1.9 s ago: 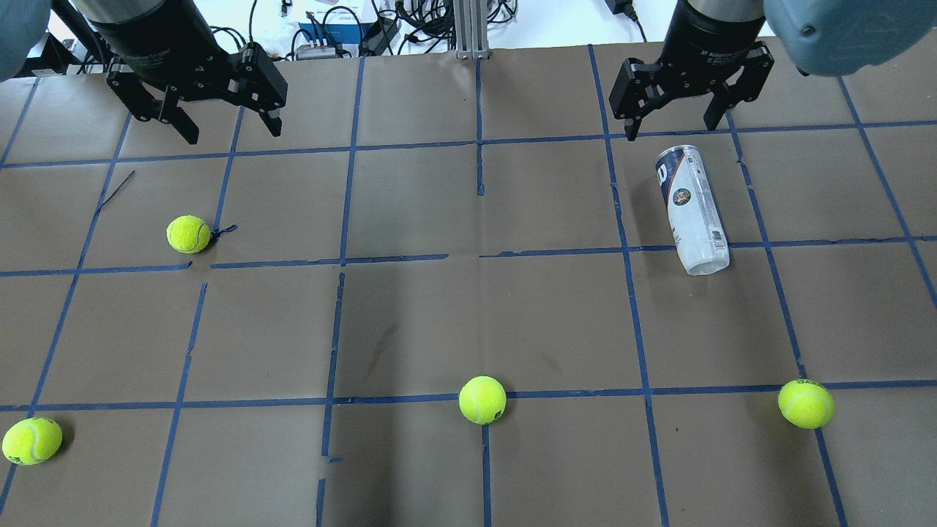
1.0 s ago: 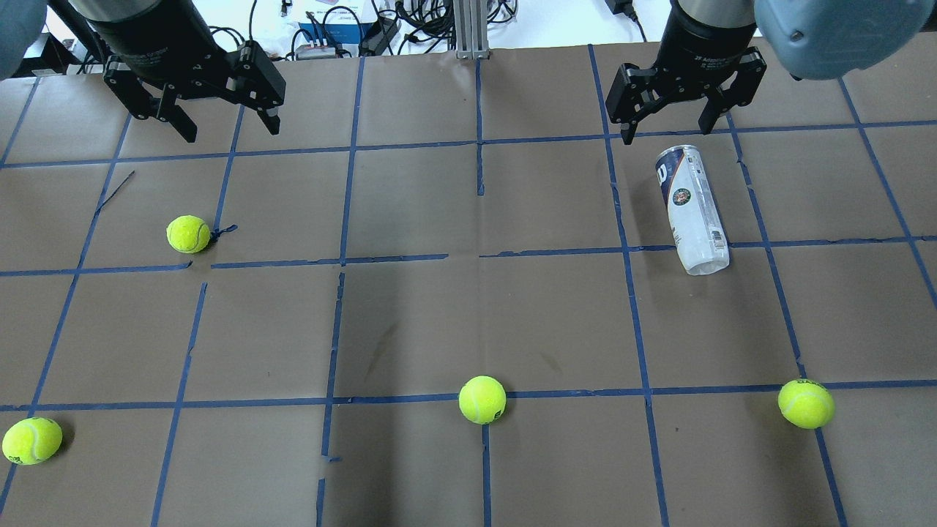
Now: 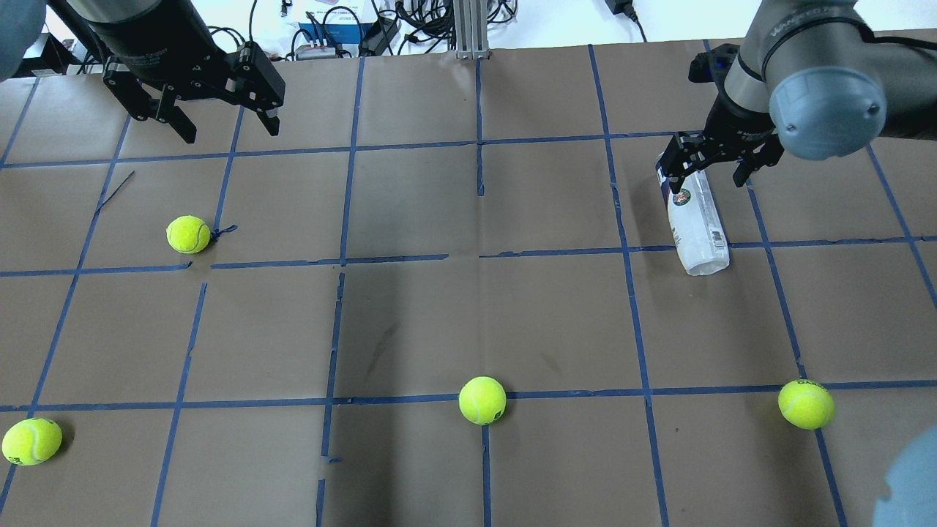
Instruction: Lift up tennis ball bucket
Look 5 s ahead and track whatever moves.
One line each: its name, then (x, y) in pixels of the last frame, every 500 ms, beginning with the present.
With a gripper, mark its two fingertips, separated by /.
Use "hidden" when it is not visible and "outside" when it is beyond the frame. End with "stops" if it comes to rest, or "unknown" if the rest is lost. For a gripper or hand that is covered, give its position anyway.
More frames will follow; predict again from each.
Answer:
white and blue tennis ball can: (693, 209) (693, 209) (693, 209) (691, 209) (691, 207) (644, 170) (587, 142) (520, 144) (475, 154) (477, 167) (477, 173)
robot's right gripper: (677, 186)/(735, 180) (673, 195)/(725, 186) (668, 202)/(718, 194) (665, 207)/(713, 199) (671, 205)/(707, 198) (651, 174)/(687, 164) (568, 146)/(596, 122) (493, 158)/(509, 126) (465, 163)/(469, 129) (473, 184)/(473, 149) (470, 180)/(473, 133)

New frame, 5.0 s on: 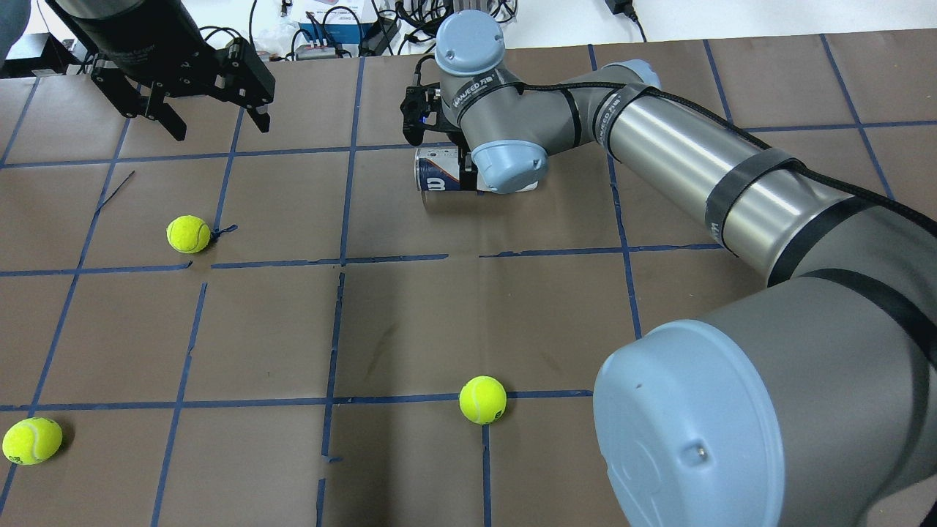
white and blue tennis ball can: (477, 173) (477, 173) (477, 173) (477, 173) (477, 173) (477, 173) (477, 173) (479, 172) (480, 164) (478, 141) (432, 130)
robot's left gripper: (187, 134)/(264, 127) (184, 130)/(257, 120) (250, 146)/(306, 129) (331, 155)/(372, 133) (375, 175)/(407, 155) (397, 171)/(424, 149) (409, 172)/(433, 148) (422, 168)/(438, 152) (436, 154)/(440, 150) (442, 104)/(444, 102) (431, 100)/(434, 99)
robot's right gripper: (470, 180)/(473, 133) (478, 128)/(501, 81) (546, 104)/(588, 67) (580, 130)/(635, 102) (640, 172)/(705, 150) (670, 180)/(741, 165) (672, 174)/(747, 167) (664, 168)/(741, 168) (660, 169)/(738, 170) (645, 172)/(723, 174) (638, 176)/(715, 177)

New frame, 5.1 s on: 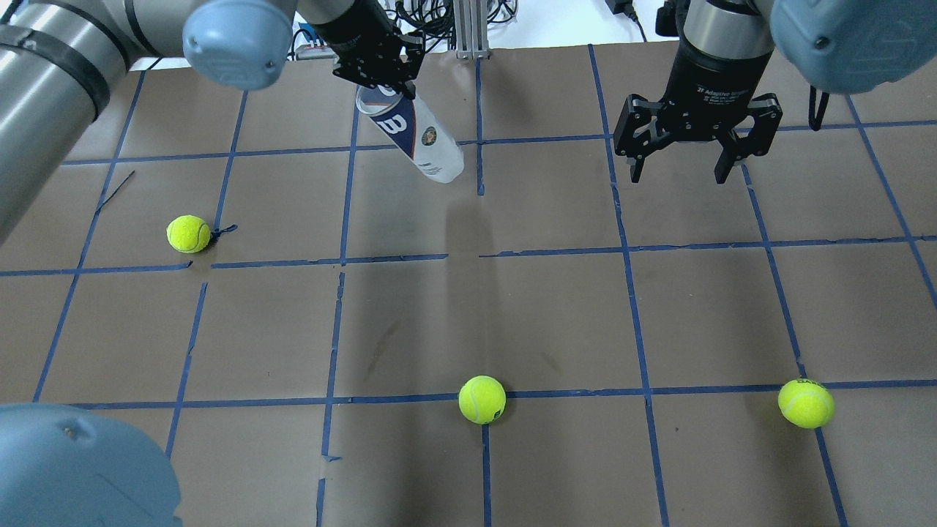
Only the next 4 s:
white and blue tennis ball can: (410, 130) (386, 128) (397, 129) (397, 133) (376, 132) stops
robot's left gripper: (410, 96)/(413, 95) (396, 98)/(399, 99) (412, 101)/(415, 102) (412, 106)/(424, 109) (382, 83)/(436, 97) (311, 66)/(374, 74) (255, 103)/(329, 105) (249, 122)/(323, 122) (247, 124)/(321, 125)
robot's right gripper: (637, 177)/(715, 178) (639, 179)/(716, 179) (640, 179)/(716, 179) (639, 180)/(716, 180) (639, 180)/(716, 180) (639, 180)/(716, 180) (639, 177)/(716, 178) (636, 158)/(714, 158) (636, 151)/(714, 151)

